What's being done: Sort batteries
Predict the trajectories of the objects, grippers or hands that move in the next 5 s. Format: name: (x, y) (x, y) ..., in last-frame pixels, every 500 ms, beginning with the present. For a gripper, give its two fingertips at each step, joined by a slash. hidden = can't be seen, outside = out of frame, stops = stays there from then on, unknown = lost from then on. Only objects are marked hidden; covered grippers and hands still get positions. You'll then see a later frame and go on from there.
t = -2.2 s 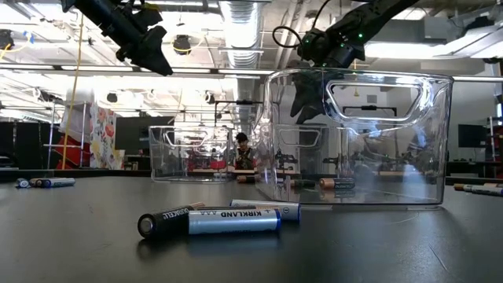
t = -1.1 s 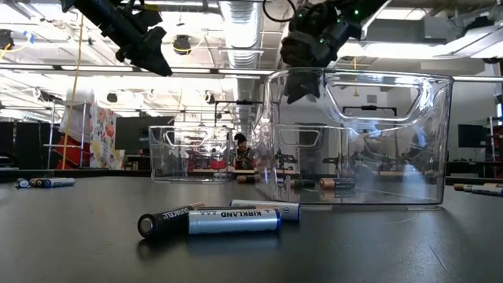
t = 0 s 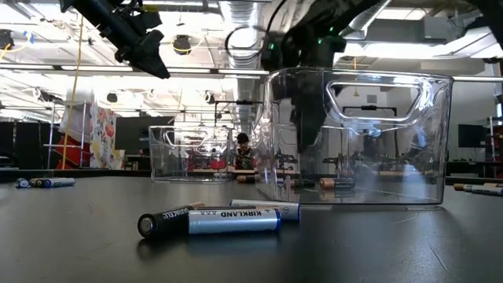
clear plastic bin with Duracell batteries: (355, 138) (356, 127) (358, 110) (367, 121) (351, 144) (329, 149) (327, 155) stops
robot's right gripper: (305, 149)/(300, 155) (318, 166)/(318, 166) (326, 141)/(326, 141) (343, 140)/(343, 141) (337, 147)/(337, 147) (320, 157)/(320, 157) (316, 159)/(316, 159) (316, 159)/(315, 159) (317, 153)/(316, 153) (316, 126)/(319, 128) (313, 99)/(322, 103)

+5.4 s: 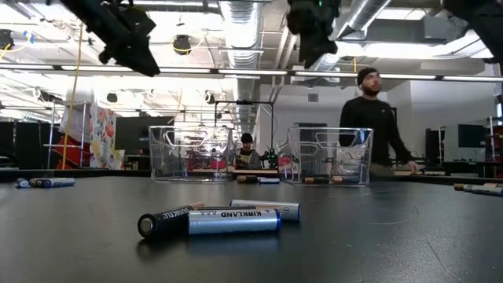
clear plastic bin with Duracell batteries: (329, 156) (329, 156) (329, 156) (329, 156) (327, 157) (326, 157) (336, 157) (346, 157) stops
robot's left gripper: (155, 75)/(160, 73) (137, 71)/(142, 67) (133, 69)/(136, 66) (131, 71)/(132, 69) stops
robot's right gripper: (301, 62)/(307, 69) (294, 33)/(297, 41) (293, 91)/(304, 96) (241, 181)/(256, 189) (255, 202)/(256, 202) (271, 191)/(271, 191) (298, 191)/(299, 191) (329, 183)/(330, 183) (327, 158)/(328, 158) (325, 120)/(328, 121) (268, 143)/(286, 146)

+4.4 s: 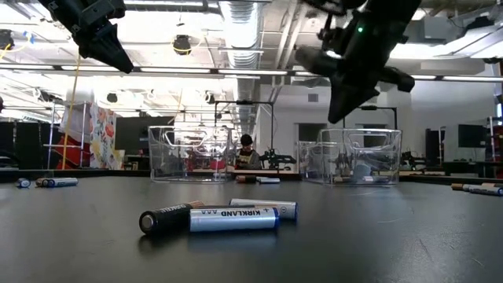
silver and blue battery: (270, 181) (270, 181) (270, 181) (270, 181) (270, 181) (270, 181) (270, 181) (264, 180) (256, 178) (253, 177) (267, 180)
robot's left gripper: (131, 72)/(133, 69) (131, 72)/(132, 69) (122, 78)/(123, 76) stops
robot's right gripper: (331, 123)/(332, 123) (277, 128)/(292, 132) (245, 155)/(265, 153) (263, 125)/(270, 127) (274, 157)/(275, 156) (274, 182)/(272, 179) (276, 187)/(275, 186) (281, 184)/(280, 184) (279, 129)/(279, 130) (240, 104)/(240, 104) (243, 112)/(244, 112)

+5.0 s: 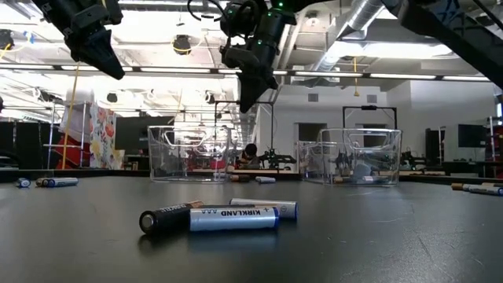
silver and blue battery: (267, 180) (273, 181) (275, 181) (273, 181) (270, 181) (269, 180) (268, 180) (269, 181) (271, 180) (278, 179) (284, 178)
robot's right gripper: (243, 112)/(244, 112) (216, 99)/(216, 99) (203, 138)/(203, 138) (208, 142)/(208, 142) (257, 119)/(259, 120) (275, 148)/(281, 150) (270, 168)/(269, 168) (273, 179)/(269, 178) (272, 189)/(270, 188) (273, 187)/(272, 187) (286, 181)/(286, 181)

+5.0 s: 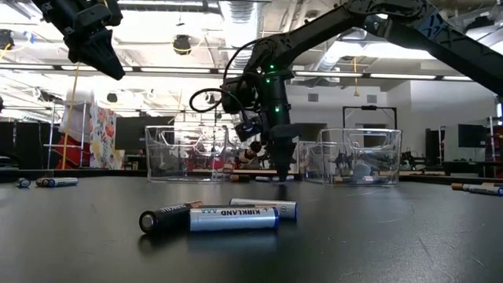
silver and blue battery: (284, 178) (273, 128) (233, 90) (215, 124) (208, 155) (208, 171) (207, 175) stops
robot's right gripper: (286, 181)/(286, 181) (280, 134)/(280, 134) (233, 80)/(233, 81) (205, 129)/(205, 129) (205, 156)/(207, 156) (205, 156)/(209, 157) (210, 126)/(214, 128) (253, 128)/(256, 129) (266, 144)/(272, 146) (256, 149)/(267, 151) (257, 173)/(266, 174)

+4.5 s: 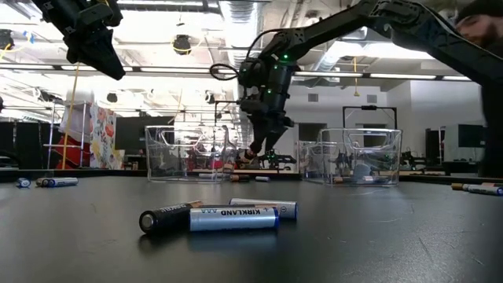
silver and blue battery: (262, 179) (262, 179) (263, 179) (263, 179) (263, 179) (263, 179) (264, 178) (267, 174) (270, 166) (268, 147) (239, 120)
robot's right gripper: (256, 149)/(267, 151) (257, 173)/(266, 174) (260, 184)/(267, 183) (264, 185)/(266, 184) (265, 185)/(266, 184) (266, 185)/(266, 185) (267, 185)/(267, 185) (271, 182)/(271, 182) (270, 168)/(271, 168) (271, 151)/(271, 151) (244, 110)/(245, 111)

